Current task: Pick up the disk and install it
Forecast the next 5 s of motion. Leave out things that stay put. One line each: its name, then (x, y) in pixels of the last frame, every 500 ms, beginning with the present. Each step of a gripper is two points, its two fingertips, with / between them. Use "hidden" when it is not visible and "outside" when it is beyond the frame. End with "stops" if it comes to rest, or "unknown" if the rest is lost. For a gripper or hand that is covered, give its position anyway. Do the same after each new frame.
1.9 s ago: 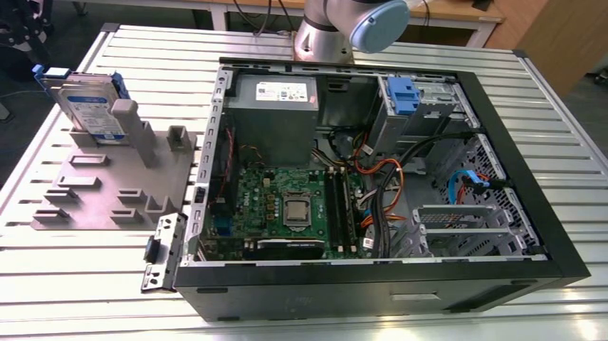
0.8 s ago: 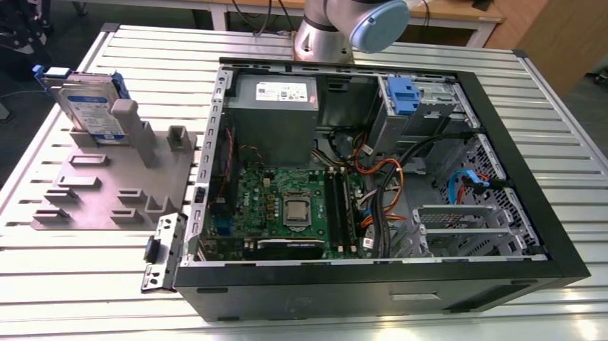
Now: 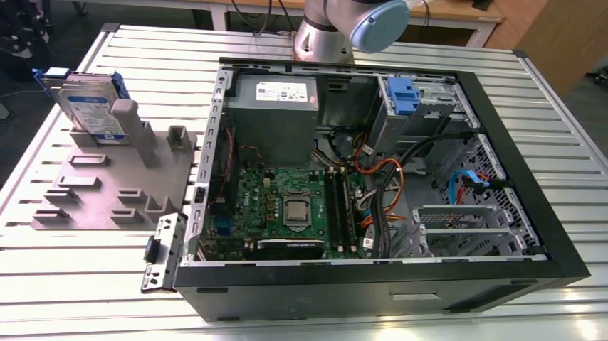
gripper: (51, 65)/(45, 71) (55, 61)/(41, 74) (58, 59)/(39, 78) (59, 62)/(43, 81) (61, 64)/(45, 83) (62, 64)/(46, 83) (64, 64)/(49, 83) (66, 65)/(52, 84) (64, 69)/(52, 87) (67, 73)/(54, 92) (69, 78)/(57, 97)

